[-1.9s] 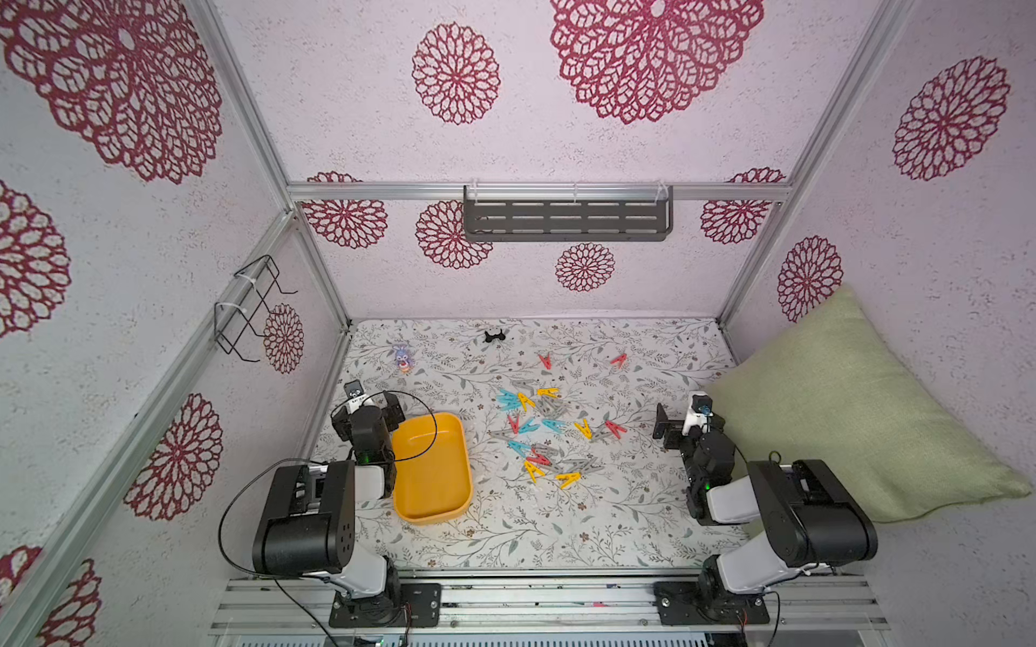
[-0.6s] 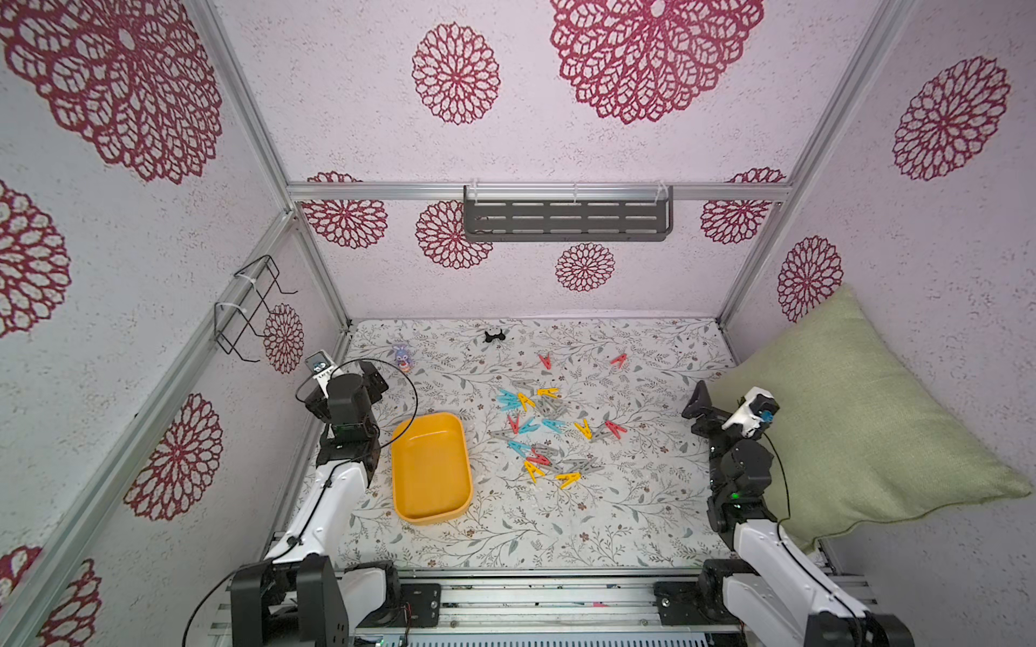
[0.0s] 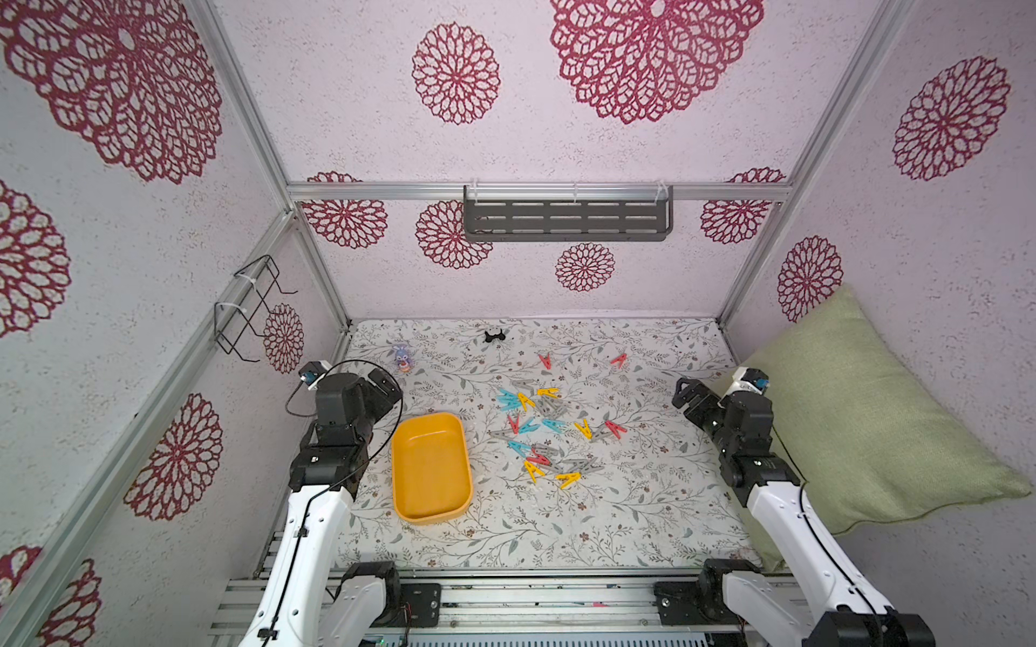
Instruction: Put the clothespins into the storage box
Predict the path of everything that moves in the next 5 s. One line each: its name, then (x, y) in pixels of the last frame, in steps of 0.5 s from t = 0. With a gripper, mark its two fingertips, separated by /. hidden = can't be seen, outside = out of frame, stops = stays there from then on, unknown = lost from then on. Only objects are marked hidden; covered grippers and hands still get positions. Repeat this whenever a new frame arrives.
red clothespin: (614, 427) (614, 427) (614, 427) hidden hidden hidden hidden (435, 490) stops
robot's left gripper: (351, 405)/(385, 374) (434, 430)/(460, 409) (448, 446)/(472, 425) (450, 447)/(474, 425) (449, 441)/(474, 418) (422, 434)/(447, 407) (380, 476)/(405, 441) (369, 509)/(392, 470) (404, 473)/(425, 442) (463, 434)/(487, 411) (476, 431)/(499, 410)
robot's right gripper: (679, 381)/(710, 404) (619, 414)/(634, 420) (616, 431)/(627, 433) (612, 436)/(622, 436) (613, 431)/(615, 431) (566, 410)/(568, 409) (454, 454)/(455, 453) (432, 491)/(445, 478) (481, 443)/(493, 436) (592, 416)/(605, 417) (596, 423)/(605, 425)

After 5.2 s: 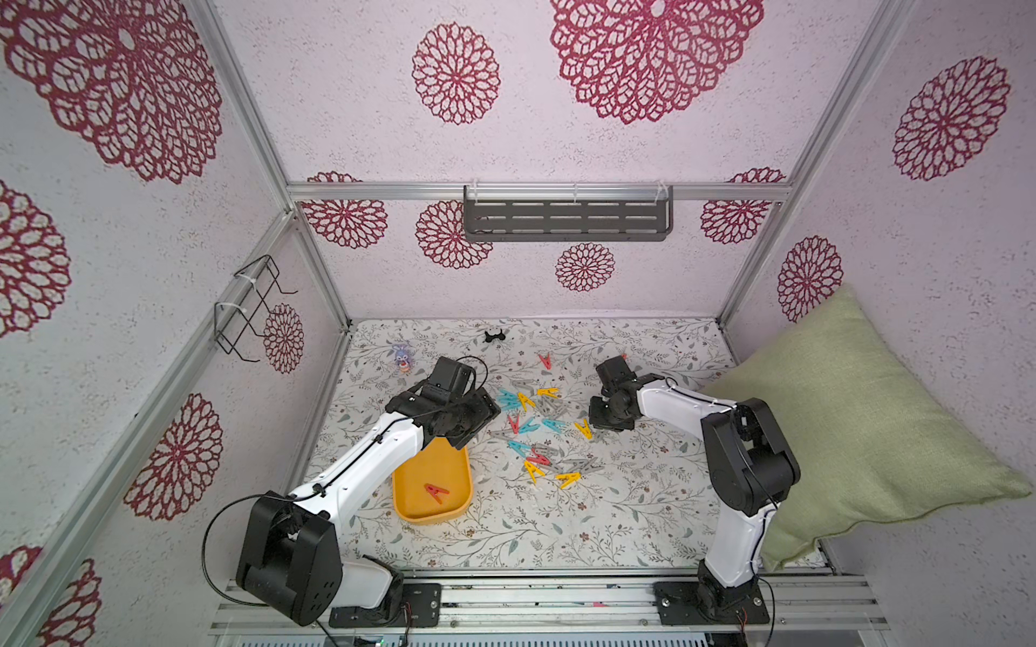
gray clothespin: (599, 429) hidden hidden (457, 443) (452, 479) stops
yellow clothespin: (584, 429) (584, 429) (584, 429) hidden (584, 429) hidden (584, 429) (584, 429) (584, 429) (573, 422) (555, 411)
robot's left gripper: (476, 431)/(499, 409) (474, 431)/(497, 409) (424, 447)/(445, 420) (389, 493)/(406, 458) (395, 513)/(409, 477) (396, 477)/(413, 444) (436, 441)/(457, 414) (487, 427)/(510, 405) (492, 426)/(515, 404) (487, 424)/(510, 403) (438, 435)/(458, 409)
robot's right gripper: (595, 422)/(604, 424) (597, 422)/(599, 422) (542, 390)/(544, 390) (435, 436)/(436, 435) (436, 468)/(444, 462) (448, 426)/(460, 420) (523, 396)/(535, 393) (583, 411)/(594, 411) (582, 420)/(589, 420) (583, 418)/(584, 418) (510, 391)/(511, 391)

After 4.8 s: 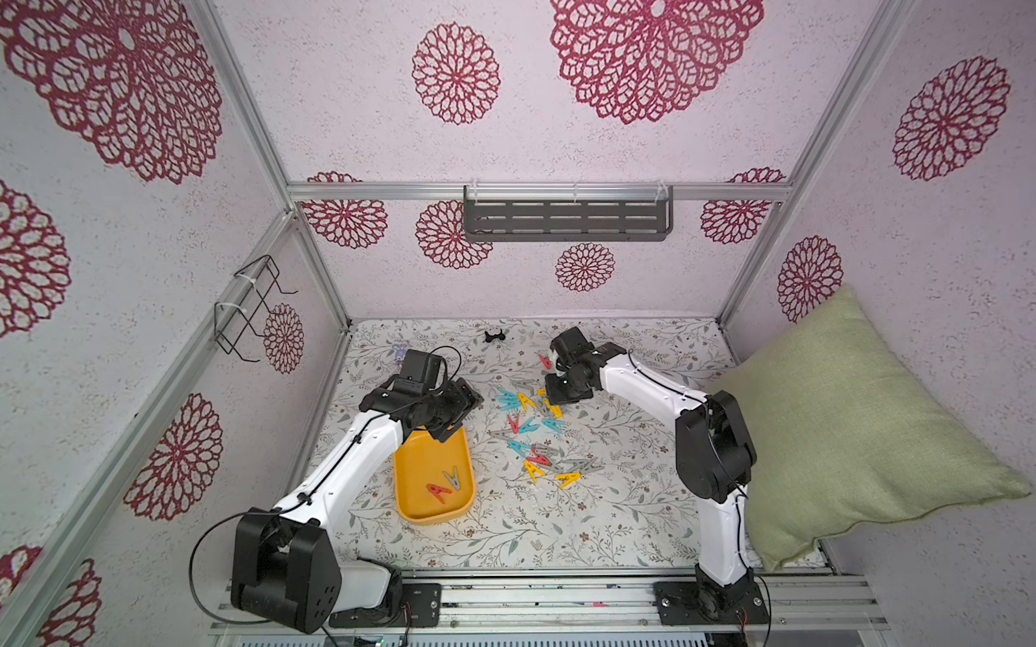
yellow clothespin: (555, 411) hidden hidden hidden (452, 461) (452, 461) (452, 461) (452, 461) (452, 461) hidden hidden
teal clothespin: (552, 424) hidden hidden hidden (552, 424) hidden hidden hidden (468, 387) hidden (434, 474)
robot's left gripper: (461, 423)/(482, 399) (399, 464)/(417, 433) (396, 494)/(412, 460) (408, 476)/(426, 444) (448, 452)/(469, 426) (474, 447)/(497, 423) (473, 446)/(496, 422) (469, 445)/(492, 421) (417, 444)/(437, 415) (388, 488)/(406, 454) (395, 488)/(412, 454)
robot's right gripper: (553, 398)/(554, 398) (445, 414)/(446, 413) (437, 454)/(443, 451) (447, 435)/(458, 430) (528, 409)/(543, 406) (551, 436)/(568, 431) (548, 431)/(559, 426) (547, 430)/(549, 429) (475, 405)/(477, 404) (438, 466)/(440, 464) (436, 465)/(448, 456)

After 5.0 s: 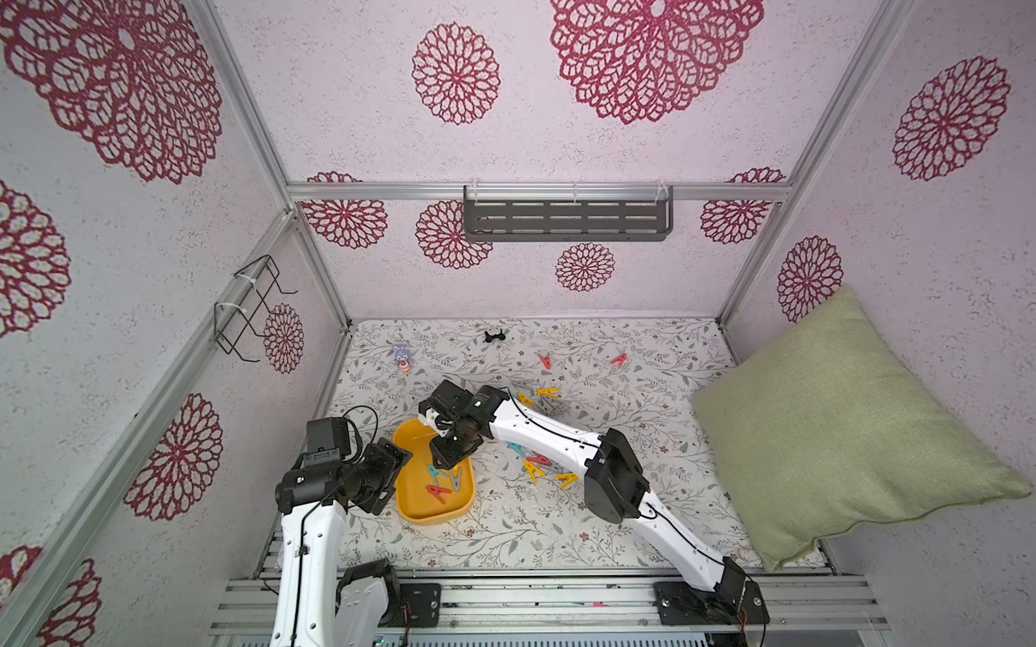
teal clothespin: hidden (528, 425) (528, 425) (528, 425) (528, 425) (530, 427) (517, 436) (477, 455) (446, 472) (449, 479) (450, 480)
robot's left gripper: (395, 488)/(412, 454) (427, 454)/(448, 425) (449, 446)/(471, 420) (455, 446)/(476, 420) (456, 446)/(478, 421) (453, 450)/(475, 425) (450, 452)/(472, 427) (406, 451)/(426, 421) (392, 496)/(411, 463) (400, 494)/(418, 461) (441, 470)/(463, 442)
robot's right gripper: (436, 464)/(448, 456) (478, 400)/(492, 394) (532, 414)/(548, 413) (523, 410)/(539, 411) (523, 416)/(537, 417) (524, 419)/(533, 420) (526, 422)/(528, 422) (451, 390)/(453, 390) (432, 467)/(436, 465) (435, 453)/(448, 445) (511, 437)/(524, 432)

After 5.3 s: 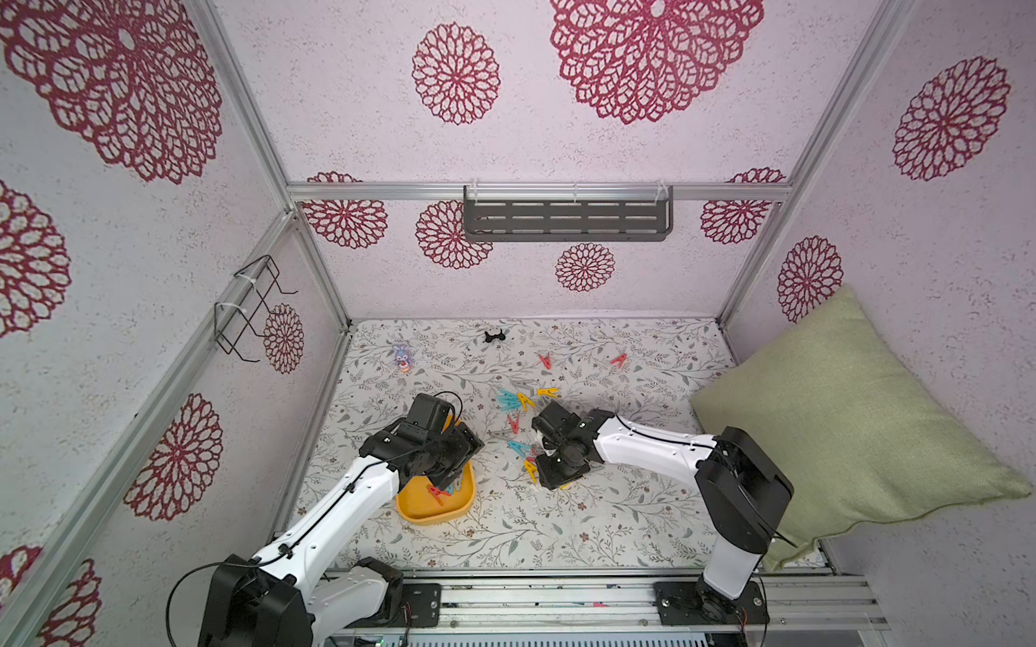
yellow clothespin: (533, 471) (533, 471) hidden (476, 427) hidden hidden (435, 471) stops
robot's left gripper: (461, 470)/(483, 444) (460, 469)/(482, 443) (459, 469)/(482, 443) (429, 463)/(450, 434) (395, 484)/(414, 450) (400, 492)/(417, 458) (424, 453)/(444, 424) (449, 434)/(470, 409) (452, 434)/(473, 409) (452, 435)/(473, 410) (440, 432)/(461, 406)
robot's right gripper: (542, 483)/(554, 478) (533, 484)/(544, 480) (532, 483)/(534, 482) (501, 449)/(503, 448) (433, 464)/(434, 463) (434, 471)/(445, 463) (477, 402)/(489, 397) (509, 395)/(522, 393) (512, 411)/(524, 409) (516, 416)/(522, 415) (514, 412)/(516, 412)

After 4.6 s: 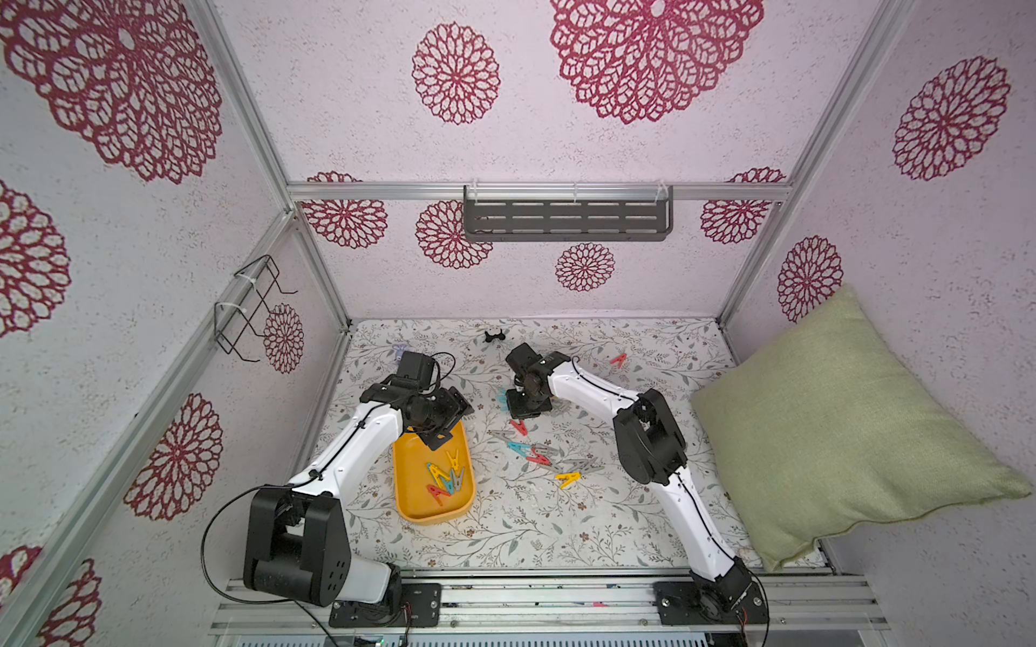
red clothespin: (518, 427) (508, 412) (444, 443) (445, 488) stops
robot's left gripper: (452, 435)/(473, 410) (429, 431)/(450, 405) (388, 464)/(408, 432) (393, 486)/(412, 453) (407, 470)/(426, 439) (433, 453)/(453, 424) (436, 451)/(456, 423) (436, 452)/(457, 423) (431, 450)/(451, 421) (426, 455)/(447, 425) (424, 462)/(445, 432)
robot's right gripper: (517, 416)/(520, 415) (506, 401)/(507, 401) (439, 429)/(440, 428) (431, 467)/(441, 460) (453, 419)/(466, 412) (504, 431)/(517, 424) (500, 440)/(513, 431) (496, 438)/(507, 431) (471, 426)/(485, 420) (467, 433)/(482, 429) (459, 427)/(479, 422)

